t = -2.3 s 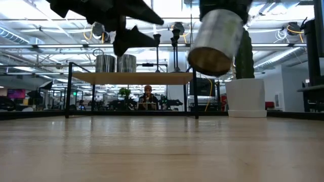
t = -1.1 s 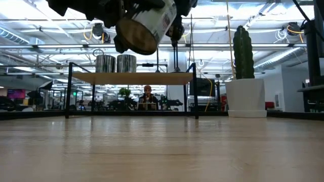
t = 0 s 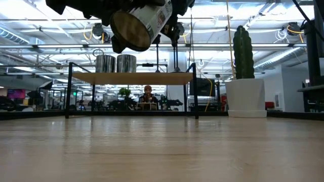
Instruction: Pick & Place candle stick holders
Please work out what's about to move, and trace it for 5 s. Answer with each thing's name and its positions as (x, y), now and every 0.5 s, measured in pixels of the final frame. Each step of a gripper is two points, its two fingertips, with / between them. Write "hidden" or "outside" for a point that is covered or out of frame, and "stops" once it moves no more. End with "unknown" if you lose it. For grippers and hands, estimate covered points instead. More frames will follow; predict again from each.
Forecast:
silver cylindrical candle holder: (142, 21) (131, 23) (120, 26) (115, 38) (116, 51) (113, 56) (110, 59) stops
robot's left gripper: (157, 43)/(161, 10) (145, 62)/(153, 36) (119, 35)/(137, 24) (107, 43)/(127, 39) (112, 56)/(132, 53) (106, 57)/(127, 57) (108, 64)/(128, 64) (110, 67)/(131, 66) stops
robot's right gripper: (156, 14)/(156, 15) (166, 3)/(165, 13) (197, 4)/(196, 11) (206, 15)/(204, 21) (210, 11)/(208, 17) stops

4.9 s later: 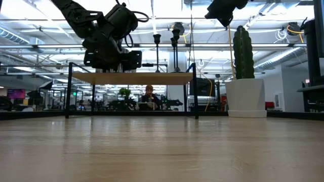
robot's left gripper: (111, 68)/(132, 68) (111, 67)/(132, 68) (111, 67)/(132, 68) (108, 64)/(129, 66) (106, 60)/(127, 62) (104, 55)/(125, 58) (103, 50)/(124, 51) (101, 30)/(122, 26) outside outside (98, 8)/outside
robot's right gripper: (210, 11)/(208, 17) (210, 11)/(208, 17) (210, 11)/(208, 17) (210, 11)/(208, 17) (210, 11)/(208, 17) (210, 11)/(208, 17) (210, 11)/(208, 17) (210, 11)/(208, 17) (214, 11)/(211, 17) (222, 4)/(220, 9) (224, 7)/(224, 7)

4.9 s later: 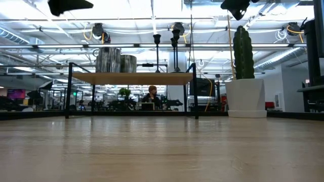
robot's left gripper: (93, 4)/outside (106, 29)/(110, 8) (84, 23)/outside (76, 28)/(66, 5) (76, 42)/(68, 20) (78, 53)/(70, 33) (77, 58)/(71, 41) stops
robot's right gripper: (223, 7)/(223, 8) (230, 7)/(230, 7) outside (241, 8)/(241, 8) (256, 14)/(256, 14) (258, 33)/(258, 33) (259, 40)/(259, 40) stops

